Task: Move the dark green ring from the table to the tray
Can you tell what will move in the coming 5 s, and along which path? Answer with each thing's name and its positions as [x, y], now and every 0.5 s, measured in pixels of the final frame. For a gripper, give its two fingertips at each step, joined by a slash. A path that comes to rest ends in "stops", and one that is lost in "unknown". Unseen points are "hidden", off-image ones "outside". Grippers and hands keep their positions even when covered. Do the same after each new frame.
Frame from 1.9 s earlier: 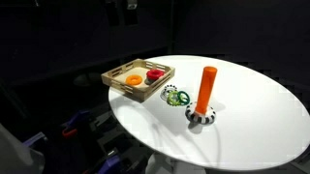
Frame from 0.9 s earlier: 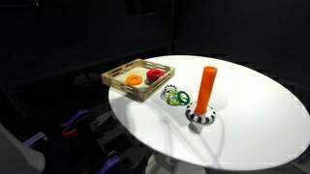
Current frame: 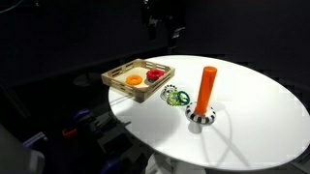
gripper: [171, 48]/[154, 42] [174, 56]/[156, 49] [174, 57]/[157, 50] [176, 64]/[164, 57] [183, 78]/[173, 70] [187, 91]/[178, 82] [185, 94]/[178, 87] [189, 95]/[182, 88] [189, 97]/[183, 90] [188, 99]/[183, 93] [187, 98]/[186, 96]

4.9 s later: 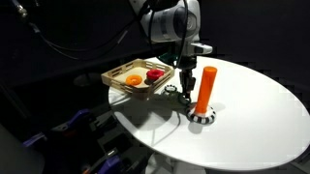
dark green ring: [185, 99] [187, 97] [181, 83] [176, 71] [175, 69] [167, 66] [153, 63] [143, 63] [138, 66] [138, 70] [138, 73]
gripper: [188, 98]/[185, 95] [188, 95]/[187, 93] [184, 81]/[184, 80] [177, 67]/[177, 66] [177, 67]/[176, 66] [169, 64]/[168, 64] [154, 61]/[153, 60] [144, 61]/[143, 61] [139, 64]/[138, 64] [138, 68]/[137, 68] [139, 71]/[138, 70]

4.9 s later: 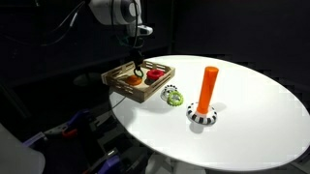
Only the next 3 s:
gripper: [139, 70]/[138, 70] [138, 71]/[136, 69] [142, 71]/[136, 67] [150, 68]/[144, 64] [158, 60]/[150, 57] [162, 46]/[152, 42] [158, 21]/[146, 19]

